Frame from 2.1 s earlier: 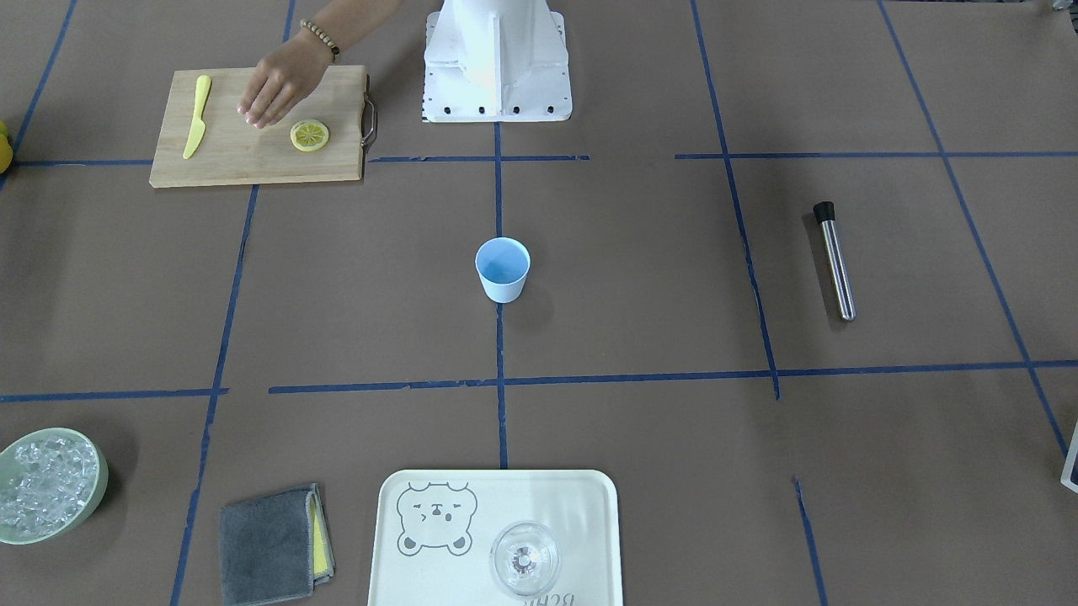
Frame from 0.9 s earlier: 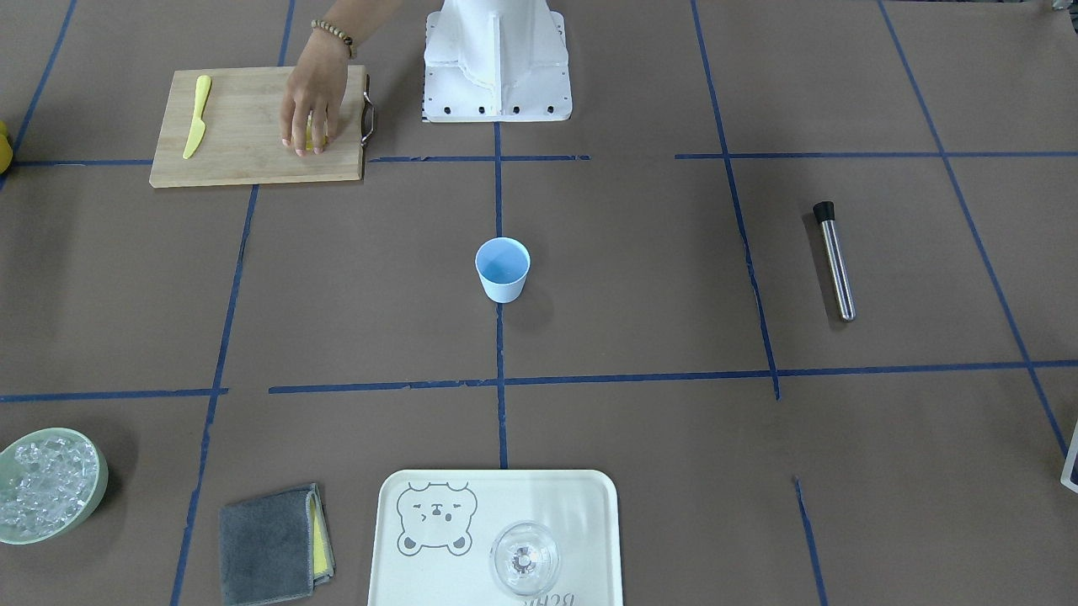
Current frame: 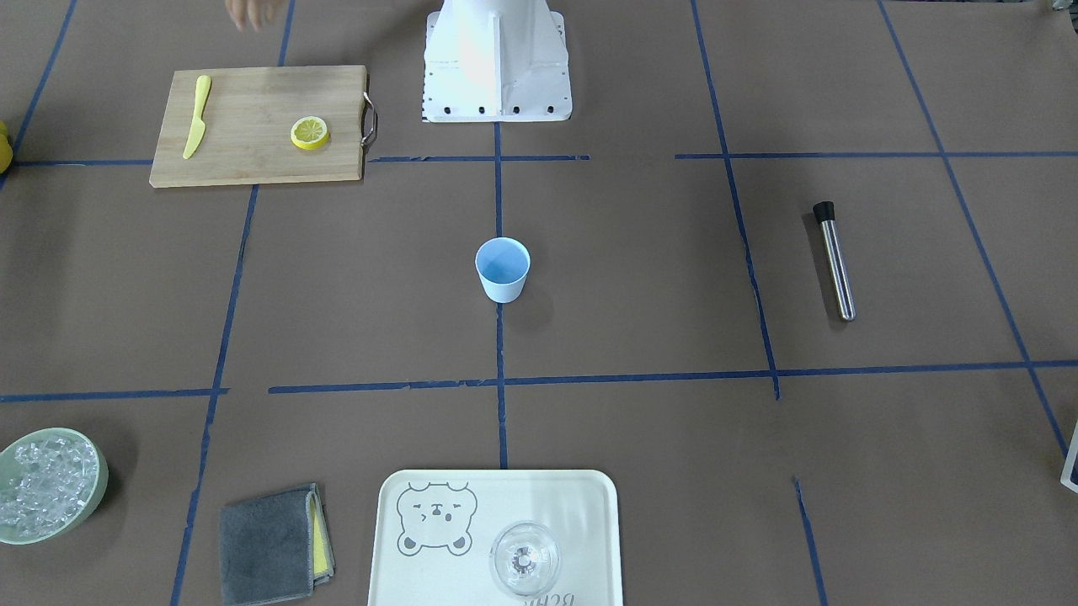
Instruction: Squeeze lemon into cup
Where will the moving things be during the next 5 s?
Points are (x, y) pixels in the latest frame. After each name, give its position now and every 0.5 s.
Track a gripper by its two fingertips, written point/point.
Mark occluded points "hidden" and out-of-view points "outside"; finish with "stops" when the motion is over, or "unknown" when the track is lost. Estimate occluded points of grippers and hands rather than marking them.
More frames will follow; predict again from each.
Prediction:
robot's right gripper: outside outside outside (79, 250)/(12, 264) (245, 197)/(186, 202) (315, 157)/(261, 160) (333, 132)/(281, 133) (330, 129)/(278, 129) (331, 130)/(280, 130) (332, 132)/(283, 132) (327, 136)/(293, 136)

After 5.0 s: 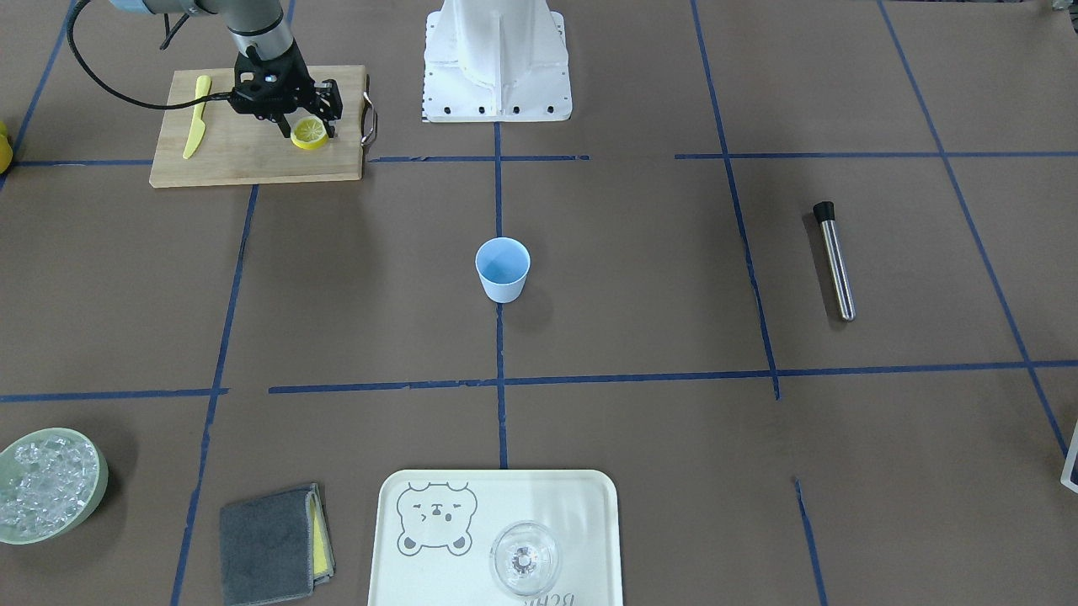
lemon slice: (308, 130) (305, 128) (301, 125) (297, 121) (294, 117) (348, 148) (402, 179) (455, 213) (493, 244) (500, 259) (502, 267)
robot's right gripper: (327, 136)/(293, 136) (322, 138)/(296, 138) (317, 136)/(294, 136) (311, 131)/(288, 131) (316, 130)/(292, 130) (357, 146)/(333, 147) (419, 184)/(393, 184) (485, 231)/(458, 229) (516, 260)/(487, 256) (520, 270)/(489, 265) (523, 268)/(484, 263)

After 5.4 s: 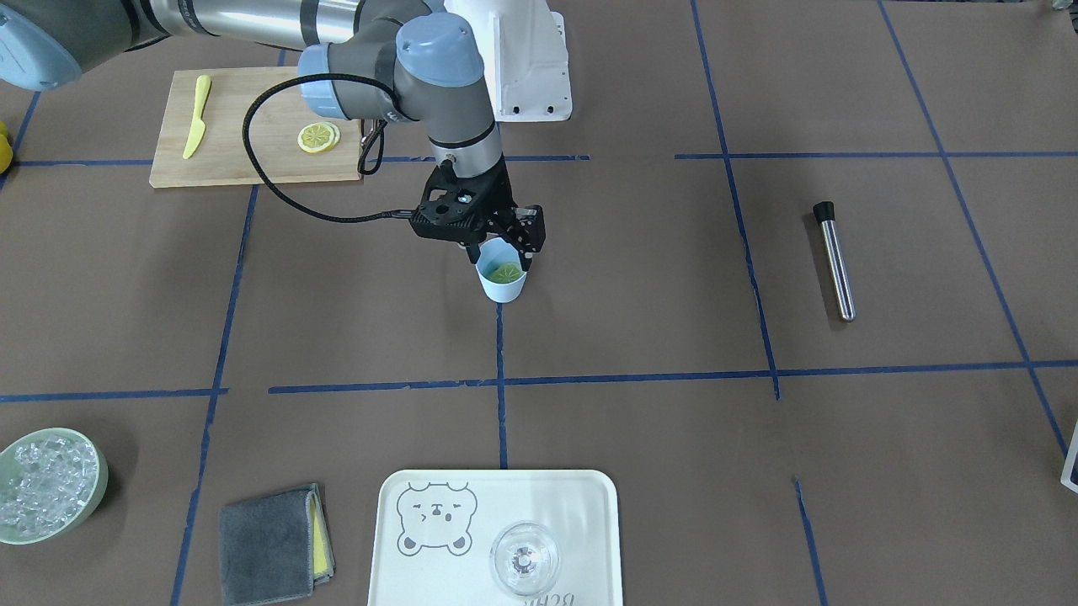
steel muddler with black tip: (834, 261) (834, 261) (834, 261) (834, 261) (835, 260) (838, 260) (780, 247) (681, 227) (611, 217) (560, 215) (534, 216)
robot's left gripper: outside (1042, 260)/(982, 247) (942, 280)/(883, 272) (885, 298)/(830, 291) (868, 301)/(817, 293) (853, 299)/(828, 295) (829, 292)/(812, 288) (698, 259)/(682, 249) (580, 215)/(565, 197) (560, 228)/(540, 210) (537, 207)/(515, 193)
robot's right gripper: (525, 266)/(472, 258) (440, 248)/(381, 244) (341, 246)/(279, 246) (328, 244)/(266, 244) (327, 245)/(265, 244) (328, 244)/(266, 244) (327, 243)/(266, 243) (313, 243)/(251, 243) (268, 256)/(204, 257) (255, 263)/(190, 263) (254, 263)/(189, 264)

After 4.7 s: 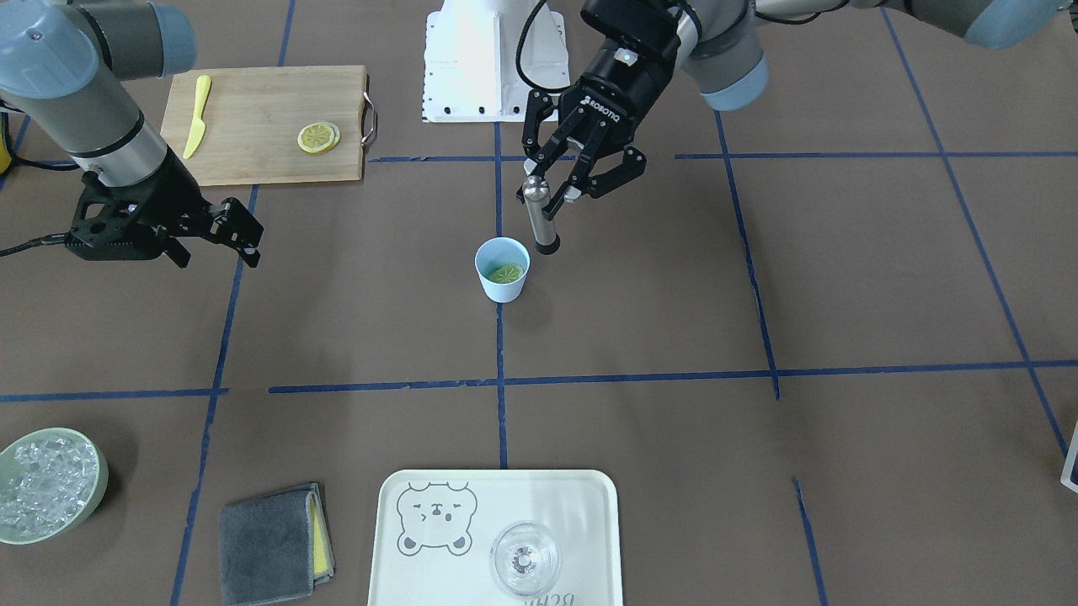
steel muddler with black tip: (541, 214) (530, 218) (519, 221) (508, 225) (504, 232) (500, 239) (504, 236) (513, 225) (580, 238) (685, 266) (789, 295)
robot's left gripper: (546, 218)/(523, 203) (529, 203)/(507, 189) (514, 208)/(494, 194) (514, 222)/(495, 209) (505, 233)/(486, 220) (501, 242)/(483, 230) (496, 230)/(477, 217) (513, 203)/(490, 188) (571, 259)/(547, 244) (679, 337)/(656, 324) (800, 345)/(781, 338)

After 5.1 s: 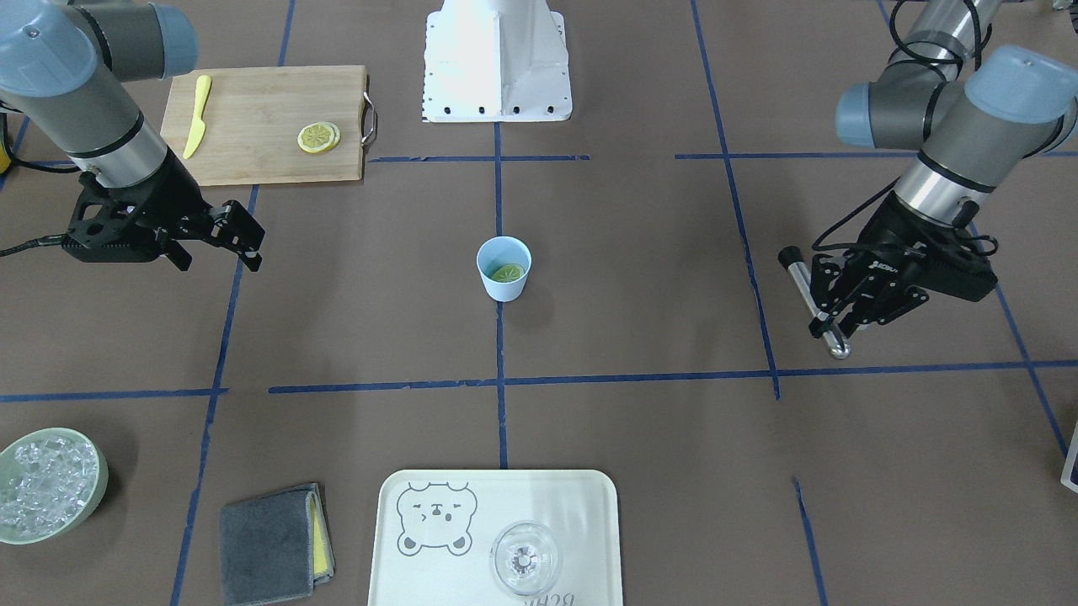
steel muddler with black tip: (814, 301) (846, 284) (878, 268) (868, 265) (858, 262) stops
robot's left gripper: (829, 341)/(810, 335) (884, 315)/(866, 315) (892, 306)/(873, 306) (870, 302)/(852, 301) (869, 300)/(852, 299) (864, 293)/(846, 292) (866, 293)/(849, 292) (867, 293)/(848, 293) (883, 290)/(828, 288) (913, 286)/(851, 276) (1060, 271)/(988, 251)
robot's right gripper: (256, 267)/(191, 266) (255, 266)/(191, 266) (255, 267)/(190, 266) (255, 267)/(190, 267) (255, 267)/(190, 266) (256, 266)/(191, 265) (256, 265)/(192, 264) (256, 265)/(191, 265) (249, 267)/(183, 266) (128, 288)/(55, 290) outside

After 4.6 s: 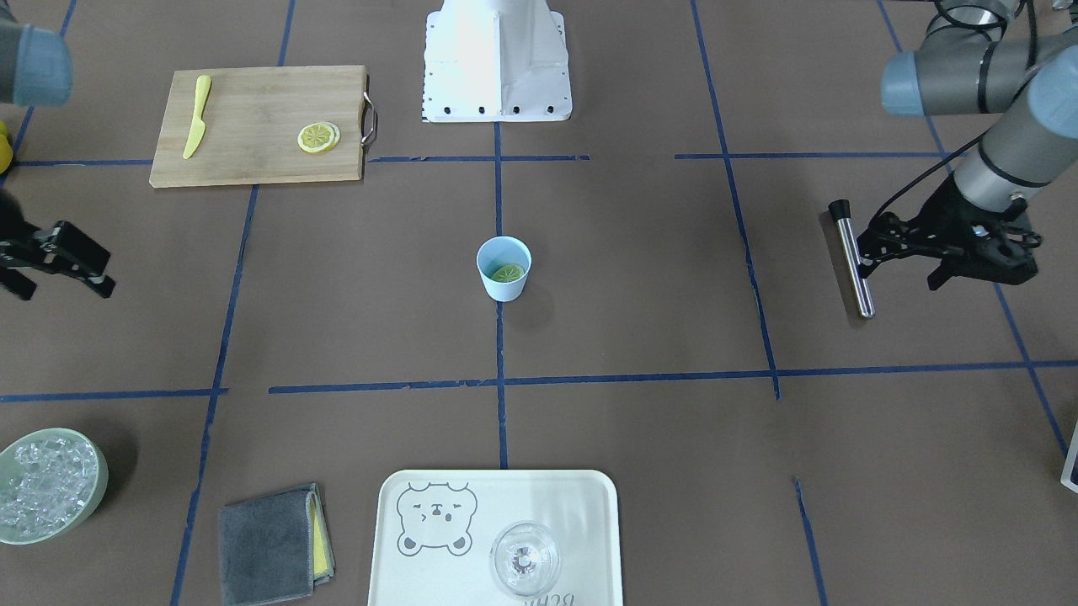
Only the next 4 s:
robot's left gripper: (923, 285)/(860, 274) outside/(1007, 248) outside outside outside stops
robot's right gripper: (109, 291)/(35, 294) outside outside outside outside outside outside stops

